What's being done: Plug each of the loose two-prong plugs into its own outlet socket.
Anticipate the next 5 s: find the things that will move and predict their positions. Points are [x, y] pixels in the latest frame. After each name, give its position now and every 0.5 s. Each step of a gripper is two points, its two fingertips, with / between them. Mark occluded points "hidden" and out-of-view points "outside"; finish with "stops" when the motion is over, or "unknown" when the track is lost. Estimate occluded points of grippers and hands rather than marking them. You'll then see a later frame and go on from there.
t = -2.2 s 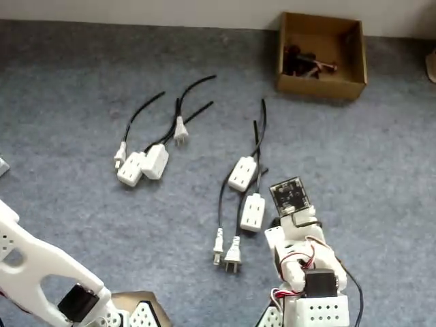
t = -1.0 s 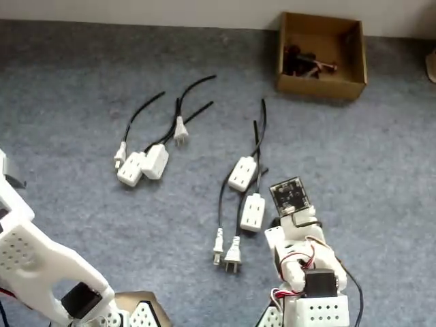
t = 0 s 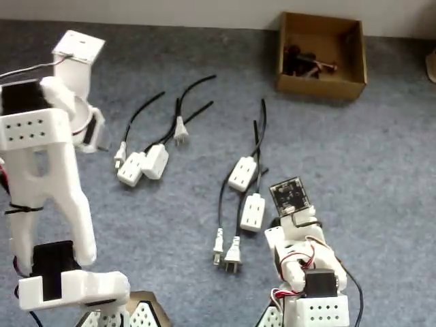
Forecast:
white outlet socket with black cord: [158, 158] [158, 158] [158, 158] [158, 158] [158, 158] [158, 158] [155, 157] [157, 156] [161, 156] [161, 151] [140, 121]
white two-prong plug with black cord: [184, 117] [184, 117] [184, 117] [184, 117] [184, 117] [184, 117] [183, 117] [185, 117] [193, 119] [198, 121] [202, 121]
left gripper: [106, 151]/[108, 149] [168, 170]/[165, 168] [168, 161]/[165, 159] [161, 172]/[157, 168] [166, 181]/[156, 171] [172, 181]/[159, 170] [160, 185]/[144, 164] [161, 182]/[146, 161] [162, 181]/[150, 158] [161, 176]/[150, 150] [144, 141]/[130, 121]

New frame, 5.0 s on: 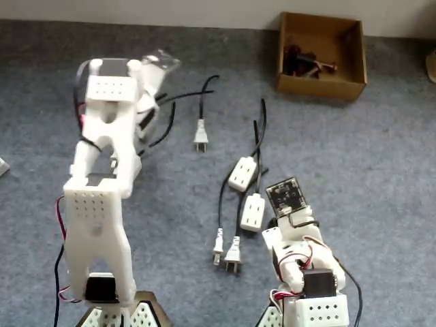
white outlet socket with black cord: [140, 121] [138, 104] [163, 118] [189, 133] [215, 147] [215, 149] [215, 152] stops
left gripper: [144, 141]/[130, 121] [138, 125]/[127, 106] [165, 139]/[154, 119] [192, 152]/[180, 132] [219, 166]/[206, 145] [221, 176]/[206, 144] [218, 182]/[202, 143] [203, 167]/[192, 139] [182, 143]/[173, 130] [154, 151]/[144, 143] [138, 183]/[132, 177]

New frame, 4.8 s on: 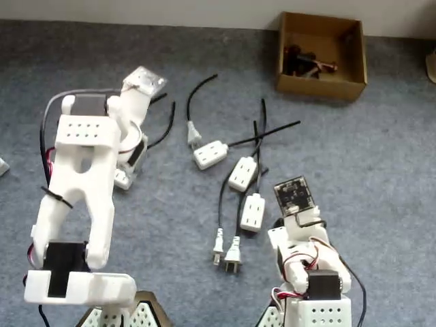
left gripper: [138, 174]/[131, 168] [140, 196]/[133, 191] [153, 200]/[148, 195] [153, 200]/[149, 194] [142, 193]/[137, 189] [142, 194]/[138, 189] [142, 196]/[137, 191] stops
right gripper: [288, 261]/[294, 260] [295, 262]/[301, 260] [287, 241]/[293, 239] [255, 225]/[260, 223] [245, 192]/[249, 189] [234, 209]/[238, 206] [225, 228]/[230, 225] [217, 247]/[222, 243] [211, 248]/[225, 243] [211, 249]/[228, 246] [213, 248]/[233, 247]

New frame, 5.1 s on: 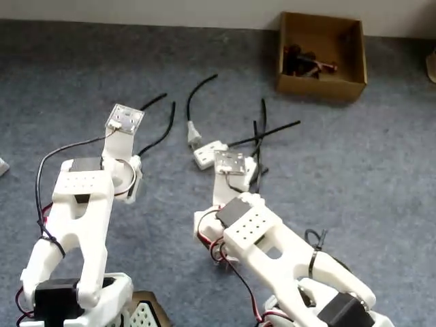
white outlet socket with black cord: [253, 207] [253, 207] [253, 207] [253, 207] [253, 207] [253, 207] [253, 207] [264, 204] [276, 196] [279, 190] [282, 185]
white two-prong plug with black cord: [220, 226] [220, 226] [220, 226] [220, 226] [221, 226] [222, 226] [224, 226] [242, 222] [255, 215] [261, 208] [268, 201]
white two-prong plug with black cord: [237, 237] [237, 237] [237, 237] [237, 237] [237, 237] [237, 237] [237, 237] [255, 238] [271, 236] [277, 233] [284, 229]
left gripper: [142, 198]/[137, 193] [142, 198]/[137, 193] [127, 194]/[119, 192] [127, 198]/[119, 196] [127, 200]/[119, 197] stops
right gripper: [214, 247]/[234, 247] [219, 248]/[238, 250] [215, 249]/[234, 250] [215, 249]/[234, 251] [216, 250]/[234, 251] [217, 250]/[234, 251] [222, 252]/[235, 251] [251, 250]/[261, 246] [270, 244]/[279, 239] [277, 232]/[286, 227] [284, 221]/[293, 216]

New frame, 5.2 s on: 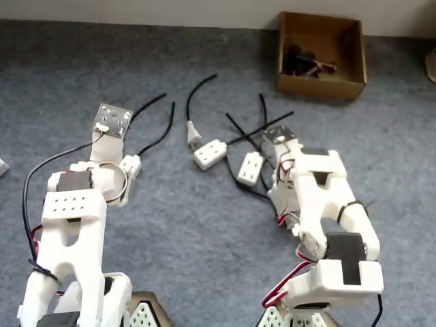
white two-prong plug with black cord: [270, 198] [266, 196] [272, 170] [293, 161] [308, 154] [297, 159] [290, 162] [289, 162] [288, 162] [285, 162] [283, 162]
right gripper: [287, 216]/[296, 211] [281, 220]/[290, 215] [287, 198]/[296, 193] [303, 185]/[313, 181] [315, 176]/[324, 173] [305, 180]/[314, 177] [299, 182]/[309, 178] [298, 182]/[308, 178] [297, 182]/[306, 179] [294, 183]/[304, 179] [292, 183]/[302, 179]

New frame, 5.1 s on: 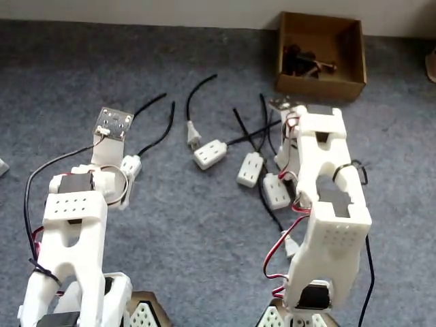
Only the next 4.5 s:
white two-prong plug with black cord: [283, 162] [286, 162] [286, 162] [285, 159] [276, 135] [268, 111] [259, 87] [268, 79] [276, 71] [272, 70]
right gripper: [292, 183]/[301, 179] [296, 182]/[305, 178] [296, 182]/[305, 178] [293, 181]/[302, 177] [284, 160]/[294, 156] [275, 139]/[285, 135] [266, 119]/[277, 114] [276, 111]/[286, 107] [284, 104]/[295, 100] [280, 105]/[291, 101]

